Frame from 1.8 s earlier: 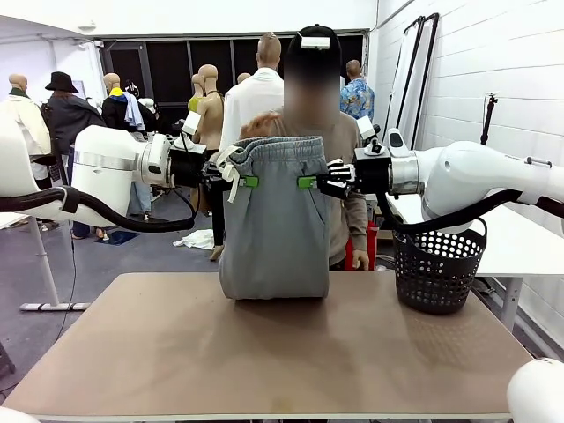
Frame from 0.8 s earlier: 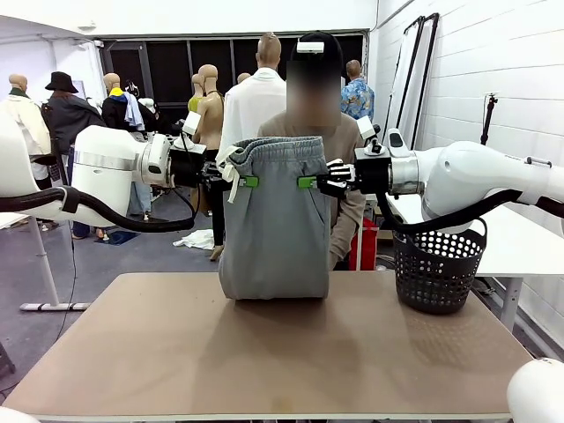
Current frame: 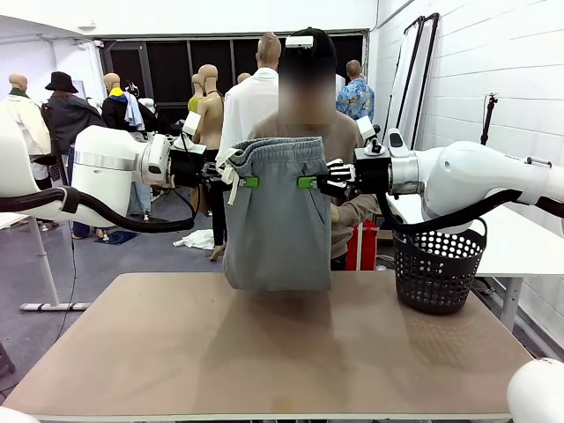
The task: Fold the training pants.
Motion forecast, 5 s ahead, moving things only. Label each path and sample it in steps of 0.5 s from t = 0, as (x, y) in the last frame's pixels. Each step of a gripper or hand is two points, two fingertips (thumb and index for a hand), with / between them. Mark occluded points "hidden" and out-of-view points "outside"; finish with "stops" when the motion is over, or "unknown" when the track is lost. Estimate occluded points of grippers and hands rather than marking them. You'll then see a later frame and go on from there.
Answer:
grey training pants: (277, 216) (275, 214) (275, 218) (275, 222) (275, 225) stops
hand on the right: (317, 205)/(313, 215) (317, 198)/(313, 208) outside outside outside outside outside outside outside outside (323, 167)/(320, 171)

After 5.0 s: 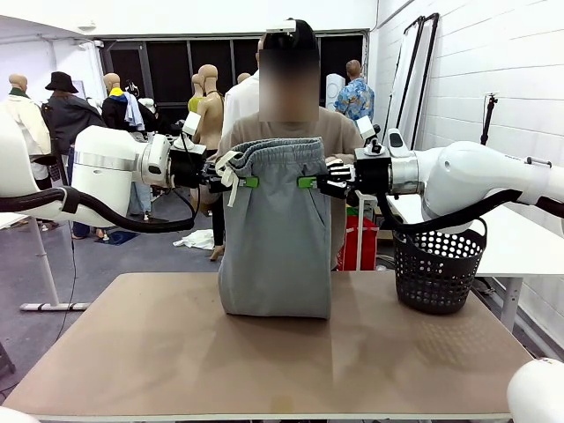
hand on the left: (234, 172)/(238, 168) (240, 139)/(248, 140) (239, 139)/(247, 141) (255, 131)/(259, 139) (261, 129)/(284, 146) (288, 149)/(282, 163) (289, 148)/(283, 160) (289, 146)/(286, 156) stops
hand on the right: (323, 167)/(320, 171) (324, 139)/(317, 139) (308, 136)/(308, 146) (297, 136)/(300, 153) (296, 141)/(292, 157) (298, 143)/(293, 157) (309, 139)/(308, 150) (347, 148)/(353, 155) (351, 232)/(356, 243) (357, 265)/(364, 268) (355, 266)/(362, 271)

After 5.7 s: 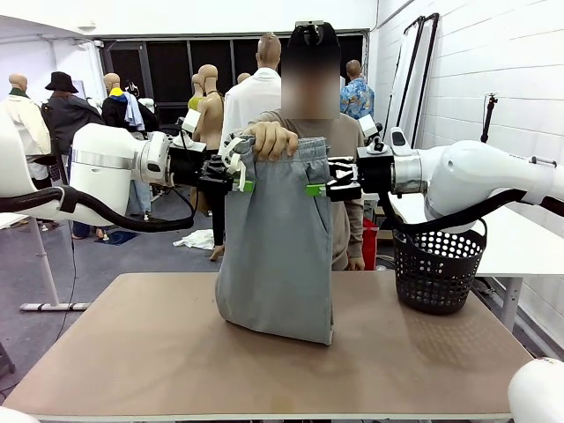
hand on the left: (292, 146)/(290, 155) (293, 147)/(290, 157) (293, 149)/(291, 159) (294, 148)/(292, 158) (295, 148)/(293, 158) (296, 149)/(294, 158) (298, 149)/(296, 159) (298, 149)/(296, 159) (300, 148)/(300, 158) (303, 147)/(303, 157) (304, 146)/(304, 156)
robot's left gripper: (253, 186)/(256, 171) (244, 187)/(247, 171) (228, 191)/(230, 175) (222, 188)/(223, 171) (222, 190)/(222, 173) (228, 187)/(228, 170) (232, 182)/(233, 165) (237, 180)/(238, 163) (243, 184)/(244, 167) (252, 186)/(256, 170) (259, 183)/(266, 169)
robot's right gripper: (308, 172)/(308, 189) (318, 171)/(317, 188) (336, 172)/(333, 189) (350, 172)/(346, 189) (349, 173)/(345, 190) (342, 174)/(338, 188) (337, 178)/(334, 191) (334, 178)/(331, 190) (328, 178)/(325, 189) (321, 177)/(318, 188) (318, 175)/(316, 185)

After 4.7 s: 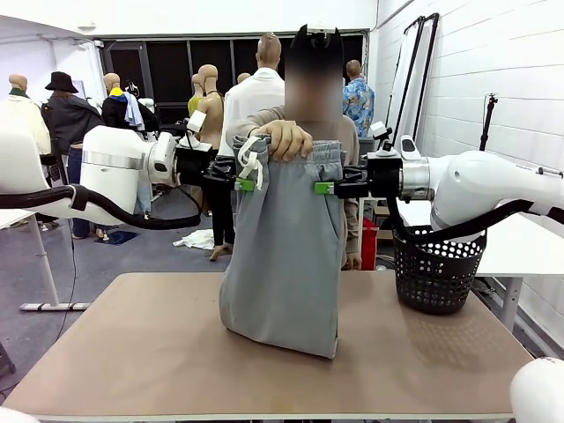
hand on the left: (304, 147)/(305, 157) (303, 145)/(304, 155) (303, 145)/(304, 155) (302, 145)/(303, 155) (302, 145)/(302, 155) (303, 140)/(303, 150) (302, 137)/(303, 146) (300, 143)/(300, 153) (298, 138)/(303, 145) outside outside
robot's left gripper: (256, 185)/(261, 170) (259, 182)/(267, 169) (259, 182)/(267, 171) (267, 190)/(273, 179) (270, 190)/(275, 179) (276, 175)/(277, 166) (278, 169)/(278, 167) (276, 172)/(276, 171) stops
robot's right gripper: (319, 176)/(316, 186) (318, 175)/(316, 185) (319, 174)/(317, 184) (317, 175)/(315, 186) (314, 174)/(313, 185) (311, 174)/(310, 182) (309, 171)/(309, 174) stops

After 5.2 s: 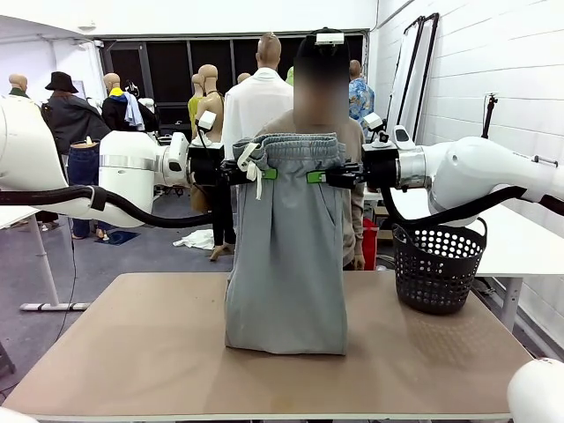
grey training pants: (287, 244) (287, 244) (287, 244) (288, 245) (286, 243) (281, 238) (281, 238) (282, 235) (283, 224) (286, 217) (287, 212)
black perforated basket: (438, 266) (438, 266) (438, 266) (438, 266) (438, 266) (438, 265) (434, 256) (422, 223) (422, 204) (441, 204) (452, 204)
hand on the left: outside outside outside outside outside outside outside (353, 231)/(353, 243) (410, 194)/(424, 201) (437, 189)/(451, 197) (446, 191)/(458, 198)
hand on the right: (356, 266)/(360, 272) (358, 266)/(362, 272) (352, 266)/(356, 273) (344, 265)/(348, 272) (367, 257)/(374, 260) (417, 226)/(429, 224) (414, 223)/(425, 224) (403, 196)/(414, 195) (396, 185)/(405, 184) (418, 185)/(427, 184) (432, 185)/(440, 184)
robot's left gripper: (277, 173)/(277, 172) (277, 173)/(277, 172) (277, 173)/(277, 172) (277, 175)/(277, 174) (275, 171)/(275, 170) (271, 168)/(271, 167) (272, 168)/(272, 168) (275, 168)/(275, 168) (277, 158)/(277, 158) (277, 152)/(277, 151) (277, 153)/(277, 152)
robot's right gripper: (309, 176)/(309, 177) (309, 176)/(309, 177) (309, 176)/(309, 177) (310, 178)/(310, 179) (306, 174)/(306, 175) (298, 172)/(298, 173) (299, 172)/(299, 173) (300, 172)/(300, 172) (297, 159)/(297, 160) (298, 151)/(298, 152) (299, 152)/(299, 153)

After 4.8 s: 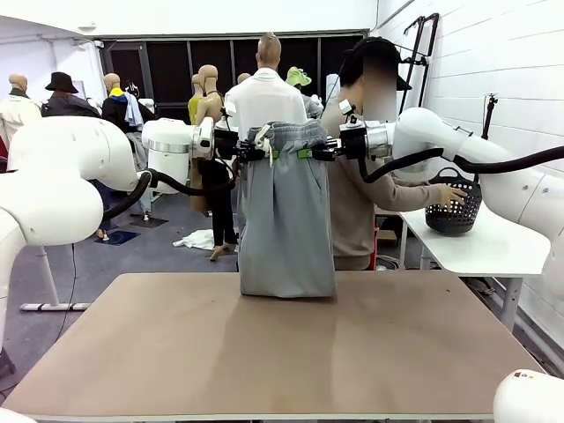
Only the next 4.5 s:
grey training pants: (287, 212) (287, 212) (287, 212) (286, 213) (284, 219) (282, 229) (281, 239) (280, 246) (280, 249) (280, 262)
hand on the left: (453, 186)/(467, 194) (434, 198)/(445, 205) (416, 210)/(424, 216) (400, 218)/(406, 223) (377, 263)/(376, 272) outside outside outside outside outside
robot's left gripper: (277, 154)/(277, 153) (277, 153)/(277, 152) (280, 145)/(280, 144) (281, 154)/(281, 153) (279, 163)/(279, 162) (279, 177)/(279, 176) (276, 195)/(276, 194) (272, 204)/(272, 204) (273, 205)/(272, 205) (269, 232)/(268, 233)
robot's right gripper: (299, 154)/(299, 155) (301, 154)/(301, 154) (304, 150)/(304, 151) (303, 160)/(303, 161) (295, 172)/(295, 172) (285, 184)/(285, 184) (292, 207)/(292, 207) (295, 216)/(295, 216) (295, 216)/(295, 217) (295, 239)/(295, 239)

